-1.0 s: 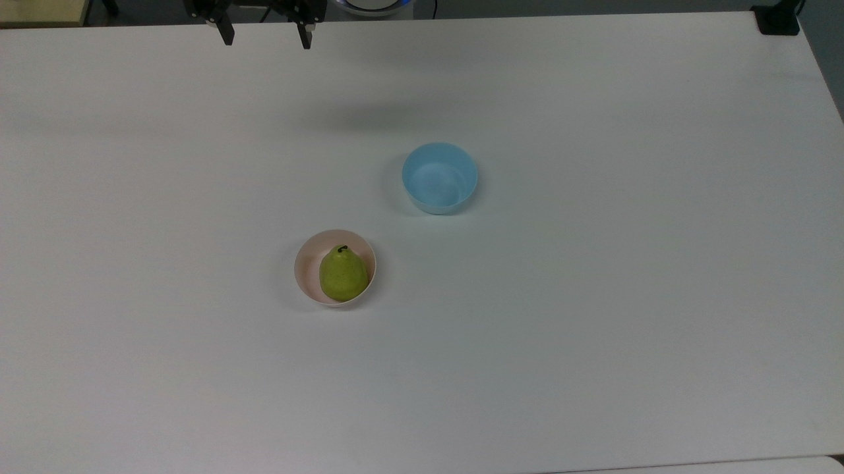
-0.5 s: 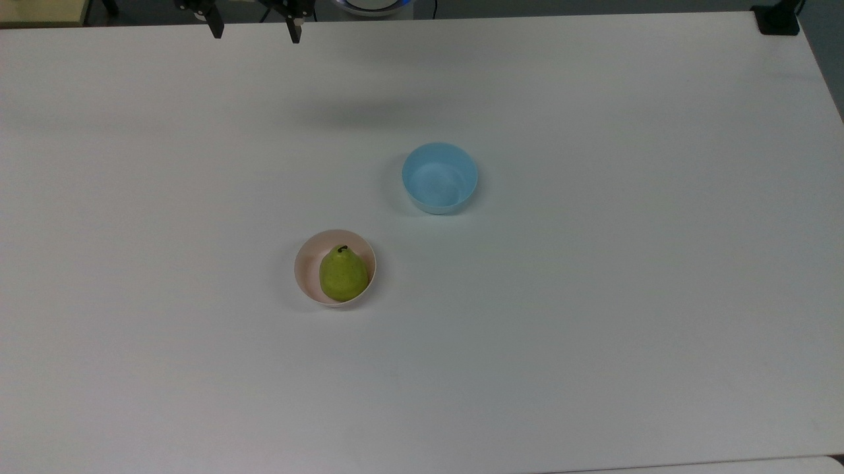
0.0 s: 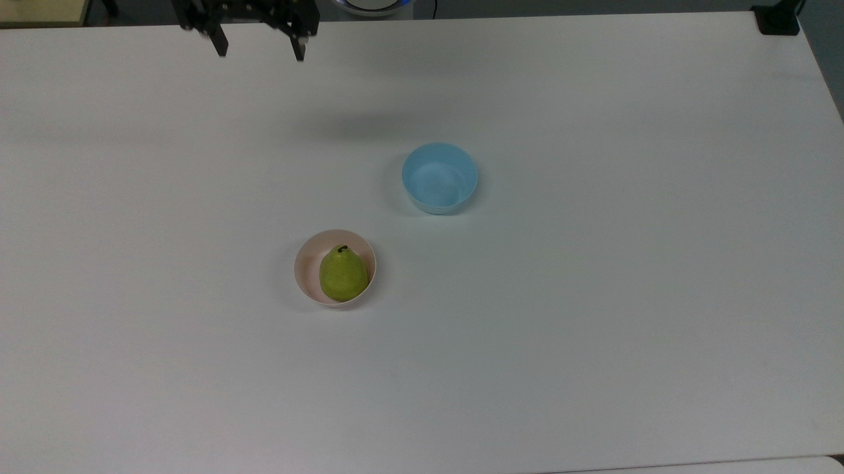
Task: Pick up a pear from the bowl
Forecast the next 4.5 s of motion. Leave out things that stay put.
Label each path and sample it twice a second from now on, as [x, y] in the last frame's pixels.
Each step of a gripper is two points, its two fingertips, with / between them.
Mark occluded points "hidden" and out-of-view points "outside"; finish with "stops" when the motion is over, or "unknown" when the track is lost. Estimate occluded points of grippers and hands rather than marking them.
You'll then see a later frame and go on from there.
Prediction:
green pear: [343, 274] [343, 274] [342, 274] [341, 274] [332, 266] [305, 224] [298, 168] [295, 152] stops
gripper: [229, 58]/[297, 60] [274, 194]/[339, 198] [319, 264]/[378, 267] [323, 276]/[364, 277] [323, 276]/[361, 276] [278, 212]/[319, 213] [274, 147]/[310, 143] [279, 164]/[313, 160] [267, 166]/[322, 160] [240, 89]/[306, 89]

